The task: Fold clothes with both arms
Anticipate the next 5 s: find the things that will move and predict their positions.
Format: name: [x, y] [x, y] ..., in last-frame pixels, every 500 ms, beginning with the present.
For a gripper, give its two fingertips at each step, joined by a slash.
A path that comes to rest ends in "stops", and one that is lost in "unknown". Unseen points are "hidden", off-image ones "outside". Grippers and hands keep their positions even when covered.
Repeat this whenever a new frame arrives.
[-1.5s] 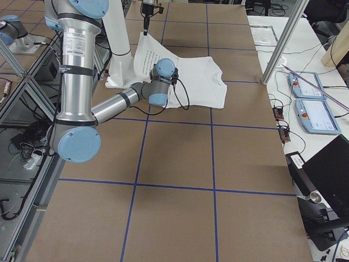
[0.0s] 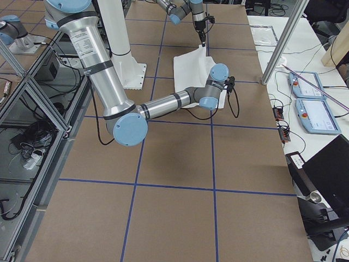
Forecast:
robot's left gripper: [203, 47]/[203, 47] [209, 48]/[209, 48] [209, 48]/[210, 49] [210, 49]/[210, 49] [210, 48]/[211, 50] [209, 46]/[212, 50] [209, 42]/[212, 46] stops
robot's right gripper: [210, 87]/[210, 88] [213, 90]/[213, 90] [218, 91]/[218, 91] [222, 91]/[222, 91] [219, 91]/[219, 92] [221, 86]/[218, 96] [209, 86]/[205, 99] [192, 96]/[189, 108] [188, 96]/[185, 108] [186, 95]/[182, 106] [185, 95]/[182, 106]

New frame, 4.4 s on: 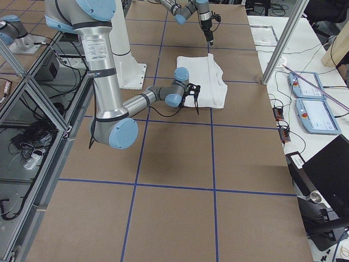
white T-shirt: [201, 82] [201, 82] [200, 84] [198, 86] [190, 89] [174, 93] [161, 97] stops
robot's left gripper: [208, 42]/[211, 45] [208, 42]/[211, 45] [208, 42]/[211, 46] [208, 42]/[211, 46] [208, 42]/[211, 46] [208, 42]/[211, 46] [209, 42]/[212, 45] [207, 43]/[210, 46] [186, 55]/[191, 57] [173, 64]/[178, 67] [169, 66]/[174, 69]
robot's right gripper: [186, 95]/[182, 106] [185, 95]/[182, 106] [185, 99]/[183, 103] [181, 102]/[181, 102] [167, 102]/[167, 102] [138, 95]/[138, 96] [128, 90]/[128, 94] [149, 76]/[147, 89] [172, 70]/[170, 84] [178, 70]/[175, 85] [178, 71]/[176, 85]

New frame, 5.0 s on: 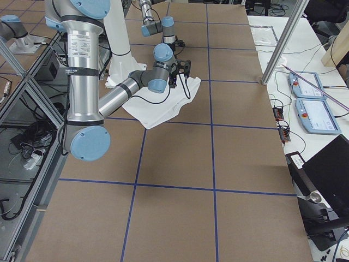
white T-shirt: [161, 97] [161, 97] [161, 97] [161, 97] [161, 97] [166, 94] [174, 90] [189, 83] [197, 82] [202, 82] [206, 82]
robot's left gripper: [169, 66]/[174, 69] [170, 66]/[175, 69] [169, 67]/[174, 70] [168, 68]/[172, 72] [170, 70]/[170, 71] [174, 68]/[175, 69] [188, 63]/[189, 63] [206, 61]/[207, 61] [222, 67]/[222, 67] [228, 67]/[229, 67] [231, 66]/[232, 66]
robot's right gripper: [178, 71]/[176, 85] [179, 71]/[176, 86] [179, 72]/[176, 86] [181, 72]/[178, 87] [181, 73]/[179, 88] [182, 74]/[179, 89] [183, 74]/[181, 88] [185, 75]/[182, 89] [186, 75]/[183, 89] stops

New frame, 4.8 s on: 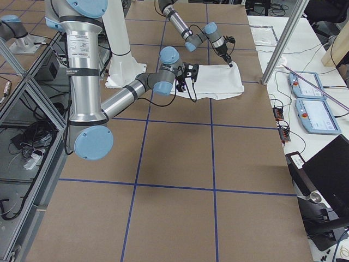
robot's left gripper: [231, 67]/[231, 67] [233, 62]/[236, 64] [230, 54]/[234, 57] [213, 45]/[215, 46] [200, 39]/[202, 40] [199, 39]/[201, 41] [198, 41]/[199, 42] [198, 42]/[199, 43] [197, 44]/[198, 46] [196, 47]/[198, 49] [195, 49]/[197, 51]
robot's right gripper: [188, 75]/[185, 89] [189, 75]/[186, 89] [193, 73]/[190, 86] [190, 73]/[190, 82] [183, 77]/[184, 85] [178, 82]/[179, 89] [176, 85]/[178, 92] [175, 87]/[177, 93] [175, 88]/[177, 95] [175, 91]/[178, 97] [176, 95]/[179, 101]

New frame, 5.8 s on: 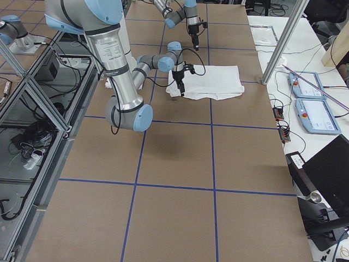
robot's right gripper: [180, 88]/[183, 95] [187, 82]/[191, 88] [193, 81]/[197, 87] [196, 84]/[200, 90] [196, 87]/[201, 93] [199, 90]/[203, 96] [203, 97]/[209, 104] [206, 90]/[212, 98] [215, 80]/[220, 87] [217, 81]/[223, 88] [217, 83]/[223, 90]

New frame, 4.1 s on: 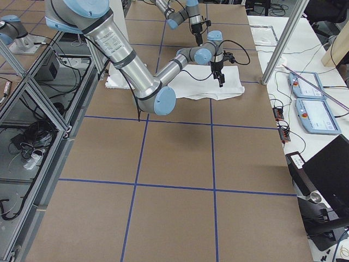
robot's left gripper: [200, 49]/[202, 50] [200, 48]/[202, 49] [201, 47]/[203, 49] [204, 42]/[206, 43] [204, 41]/[205, 41] [204, 41]/[205, 41] [203, 41]/[205, 41] [203, 39]/[204, 39] [193, 37]/[195, 37] [172, 51]/[175, 53] [166, 60]/[170, 63]
robot's right gripper: [216, 79]/[221, 87] [218, 82]/[223, 89] [217, 83]/[222, 89] [212, 85]/[217, 91] [210, 88]/[215, 95] [212, 90]/[217, 97] [215, 98]/[221, 105] [217, 97]/[224, 105] [209, 87]/[215, 96] [195, 78]/[198, 89] [191, 75]/[191, 86]

